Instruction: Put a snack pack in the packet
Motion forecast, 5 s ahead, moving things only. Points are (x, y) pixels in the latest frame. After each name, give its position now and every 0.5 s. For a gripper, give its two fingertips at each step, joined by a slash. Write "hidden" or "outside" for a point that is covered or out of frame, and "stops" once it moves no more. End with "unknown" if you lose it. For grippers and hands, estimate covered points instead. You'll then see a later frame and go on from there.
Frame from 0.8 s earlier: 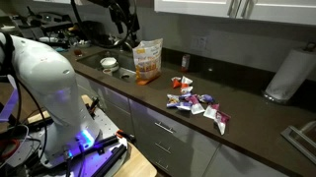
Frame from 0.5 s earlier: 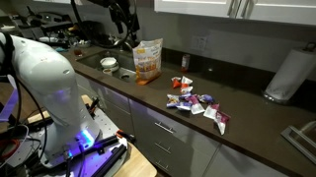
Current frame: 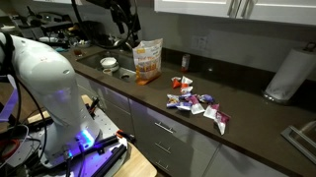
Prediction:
orange and white snack pack: (176, 82) (176, 82) (175, 80) (174, 79) (174, 79) (174, 79) (173, 78) (174, 79) (174, 77) (168, 64) (157, 44)
gripper: (132, 36)/(120, 29) (142, 42)/(130, 37) (150, 56)/(139, 52) (159, 66)/(148, 63) (162, 67)/(150, 65) (168, 68)/(156, 68) (172, 74)/(162, 74) (175, 78)/(170, 78) (175, 78)/(174, 78) (169, 72)/(168, 72) (158, 50)/(157, 50)

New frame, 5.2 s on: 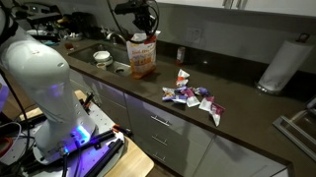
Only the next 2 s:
orange and white snack pack: (152, 35) (142, 24) (138, 25) (138, 31) hidden
gripper: (153, 39)/(151, 39) (141, 27)/(140, 27) (140, 27)/(139, 27) (141, 34)/(140, 34) (144, 36)/(137, 35)

